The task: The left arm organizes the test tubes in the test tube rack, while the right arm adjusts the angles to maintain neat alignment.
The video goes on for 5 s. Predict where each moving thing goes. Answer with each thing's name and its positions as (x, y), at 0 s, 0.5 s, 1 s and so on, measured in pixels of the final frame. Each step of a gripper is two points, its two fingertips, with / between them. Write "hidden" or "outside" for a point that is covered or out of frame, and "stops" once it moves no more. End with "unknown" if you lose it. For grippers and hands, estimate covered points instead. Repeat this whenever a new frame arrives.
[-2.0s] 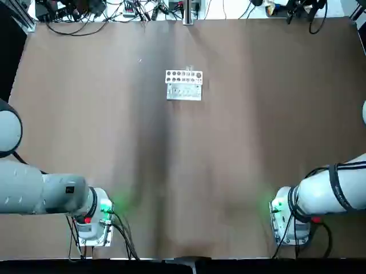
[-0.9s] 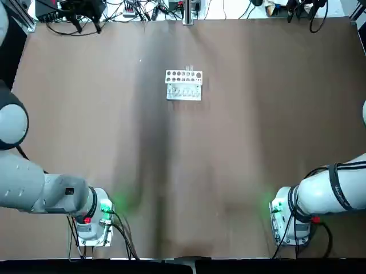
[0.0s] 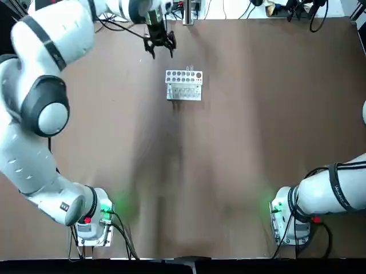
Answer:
left gripper: (154, 59)/(172, 58) (169, 71)/(186, 69) (174, 76)/(189, 74) (177, 78)/(188, 77) (178, 80)/(188, 78) (179, 80)/(187, 79) stops

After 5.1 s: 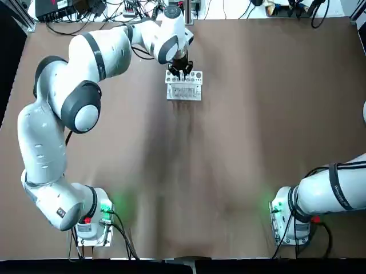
right gripper: (289, 17)/(310, 15) (289, 14)/(309, 13) (289, 11)/(310, 10) (288, 8)/(309, 8) (289, 8)/(310, 8) (290, 9)/(311, 8) (292, 11)/(312, 10) stops

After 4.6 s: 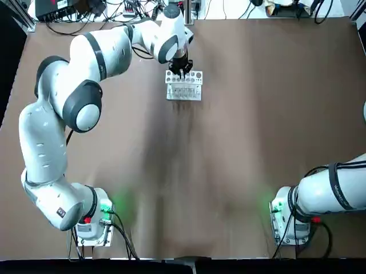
clear test tube: (182, 83) (183, 82) (183, 82) (182, 77) (181, 74) (181, 72) (180, 70) (180, 69) (180, 67) (180, 64) (180, 61)
left gripper: (181, 79)/(185, 78) (181, 78)/(185, 77) (181, 77)/(185, 77) (181, 73)/(185, 72) (180, 71)/(184, 71) (179, 70)/(183, 69) (178, 68)/(183, 68) (178, 67)/(182, 66) (177, 65)/(182, 65) (177, 63)/(181, 62) (177, 60)/(181, 60)

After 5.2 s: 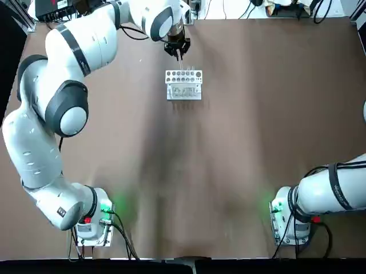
clear test tube: (180, 62) (181, 63) (181, 64) (182, 66) (183, 69) (185, 74) (186, 78) stops
left gripper: (178, 61)/(182, 60) (178, 62)/(182, 60) (178, 62)/(182, 61) (179, 64)/(183, 63) (179, 64)/(184, 64) (178, 65)/(185, 64) (177, 65)/(186, 64) (165, 56)/(177, 55) (151, 45)/(167, 44) (137, 35)/(156, 33) (112, 26)/(131, 28)
right gripper: (292, 11)/(312, 11) (292, 11)/(312, 11) (292, 11)/(312, 11) (292, 11)/(312, 11) (292, 11)/(312, 11) (292, 11)/(311, 11) (292, 11)/(311, 11) (287, 12)/(307, 12) (281, 13)/(302, 13) (274, 13)/(295, 14) (259, 16)/(277, 15)

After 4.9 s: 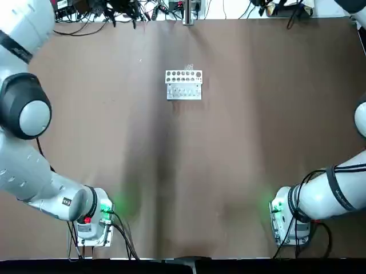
left gripper: (115, 27)/(135, 29) (89, 21)/(109, 24) (71, 18)/(91, 21) (63, 18)/(83, 18) (56, 18)/(77, 18) (52, 18)/(73, 18) (51, 18)/(72, 18) stops
right gripper: (261, 16)/(278, 14) (247, 19)/(264, 17) (227, 25)/(246, 31) (215, 29)/(232, 42) (202, 38)/(217, 52) (193, 40)/(203, 57) (188, 47)/(197, 63) (183, 55)/(192, 69) (178, 63)/(186, 75) (180, 63)/(188, 74) (183, 62)/(189, 72)

